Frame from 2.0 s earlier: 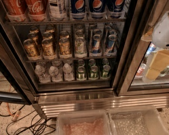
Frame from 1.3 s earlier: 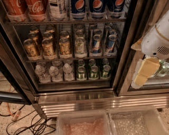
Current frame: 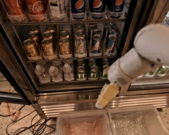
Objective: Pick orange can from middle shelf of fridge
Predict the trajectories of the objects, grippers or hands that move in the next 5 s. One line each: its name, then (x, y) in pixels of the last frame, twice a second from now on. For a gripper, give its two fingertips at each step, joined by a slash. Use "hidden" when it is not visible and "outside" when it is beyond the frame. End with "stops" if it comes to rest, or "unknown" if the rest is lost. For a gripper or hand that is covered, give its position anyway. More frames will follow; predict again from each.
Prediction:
robot gripper with yellow fingers: (98, 107)/(103, 70) (95, 107)/(102, 72) (96, 108)/(105, 73) (85, 109)/(99, 77) (70, 104)/(86, 75) (64, 101)/(79, 72) (55, 100)/(72, 71) (42, 98)/(64, 71) (29, 94)/(55, 68) (19, 92)/(48, 66) (14, 90)/(44, 64)

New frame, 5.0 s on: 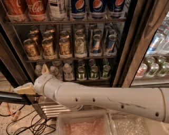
robot gripper with yellow fingers: (14, 90)/(44, 64) (11, 87)/(42, 63) (10, 82)/(42, 61) (9, 79)/(42, 59) (8, 77)/(42, 58) (8, 75)/(43, 58) (7, 74)/(42, 57) (14, 67)/(37, 58) (18, 63)/(37, 56) (19, 60)/(38, 53) (19, 58)/(38, 52)

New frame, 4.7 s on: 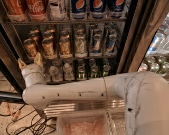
orange LaCroix can: (31, 49) (31, 49) (31, 49) (31, 49) (31, 49) (31, 48) (31, 48) (31, 47) (30, 46) (28, 43) (25, 42)
robot gripper with yellow fingers: (19, 59)/(39, 52) (19, 57)/(38, 51) (20, 55)/(38, 50) (21, 54)/(38, 49) (21, 52)/(38, 48) (24, 50)/(38, 47) (24, 49)/(38, 46) (23, 49)/(37, 46) (22, 48)/(37, 44) (20, 45)/(35, 41) (17, 44)/(33, 40)

